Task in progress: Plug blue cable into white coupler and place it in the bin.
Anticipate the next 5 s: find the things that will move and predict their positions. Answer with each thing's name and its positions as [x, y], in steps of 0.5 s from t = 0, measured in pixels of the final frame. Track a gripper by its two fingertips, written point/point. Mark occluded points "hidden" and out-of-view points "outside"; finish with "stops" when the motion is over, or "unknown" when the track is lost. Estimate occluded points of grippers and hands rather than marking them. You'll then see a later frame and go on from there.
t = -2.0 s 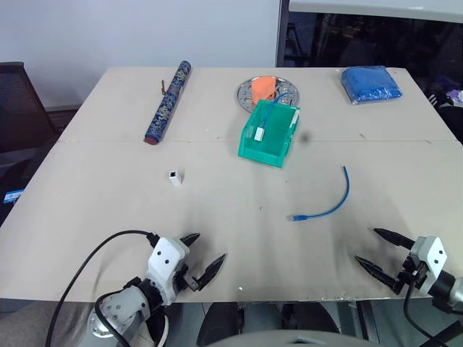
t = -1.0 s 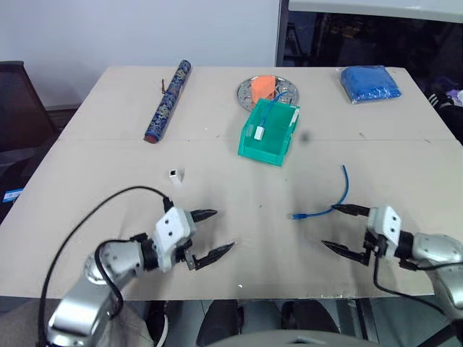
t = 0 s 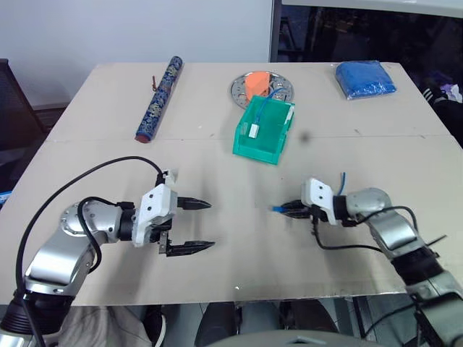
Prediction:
blue network cable: [320, 205] [299, 192] [299, 190] [302, 190] [316, 159] [327, 133] [326, 130] [323, 126] [357, 121] [354, 120] [348, 120]
left gripper: [212, 206]/[216, 243] [212, 201]/[218, 236] [251, 171]/[258, 200] [258, 184]/[257, 202] [278, 171]/[279, 180] [296, 158]/[297, 160] [292, 159]/[292, 162] [290, 166]/[290, 171] [224, 160]/[247, 173] [163, 182]/[192, 188] [165, 178]/[187, 190]
right gripper: [280, 206]/[279, 212] [269, 181]/[265, 202] [329, 205]/[313, 228] [333, 205]/[314, 228] [319, 199]/[303, 217] [304, 160]/[292, 170] [300, 151]/[294, 156] [294, 149]/[292, 152] [323, 141]/[320, 144] [321, 141]/[318, 144] [316, 141]/[313, 144]

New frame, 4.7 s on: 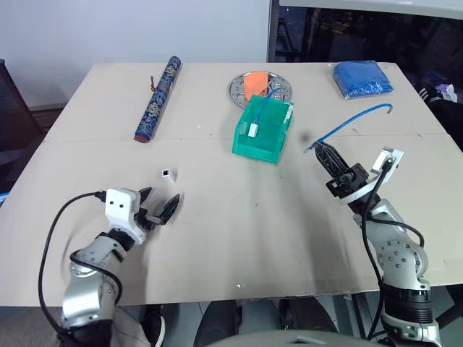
blue network cable: [350, 120] [347, 120] [347, 121] [349, 124] [349, 127] [350, 126] [351, 125] [348, 125] [345, 127] [345, 128] [336, 125]
white coupler: [169, 176] [166, 177] [163, 179] [161, 180] [162, 180] [169, 177] [177, 173] [181, 171] [182, 171] [179, 173] [195, 171]
left gripper: [153, 187]/[180, 193] [174, 171]/[191, 188] [175, 168]/[189, 188] [164, 172]/[180, 190] [156, 176]/[180, 189] [152, 179]/[179, 185] [155, 176]/[181, 178] [162, 171]/[187, 174] [170, 167]/[194, 173] [177, 167]/[194, 172] [198, 165]/[208, 168]
right gripper: [318, 141]/[315, 144] [316, 141]/[313, 144] [315, 142]/[312, 145] [316, 145]/[313, 147] [317, 149]/[314, 152] [318, 148]/[315, 151] [317, 147]/[314, 150] [315, 147]/[312, 150] [313, 148]/[310, 151] [312, 150]/[309, 153] [306, 149]/[303, 153]

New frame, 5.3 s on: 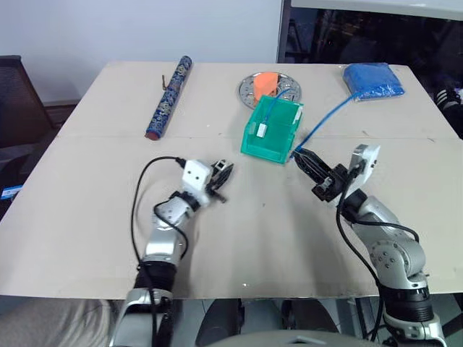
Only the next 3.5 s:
blue network cable: [322, 121] [298, 92] [289, 121] [281, 146] [277, 145] [279, 149] [285, 140] [294, 115]
white coupler: [221, 167] [263, 161] [264, 182] [265, 200] [265, 200] [265, 202] [268, 191] [268, 167]
left gripper: [224, 161]/[234, 164] [264, 155]/[274, 162] [266, 177]/[275, 188] [269, 195]/[276, 209] [268, 196]/[275, 210] [268, 197]/[274, 212] [258, 193]/[263, 216] [237, 179]/[250, 203]
right gripper: [297, 147]/[293, 153] [269, 143]/[264, 150] [270, 168]/[266, 174] [269, 189]/[266, 194] [266, 187]/[263, 192] [268, 192]/[265, 197] [273, 178]/[270, 184] [277, 150]/[273, 155]

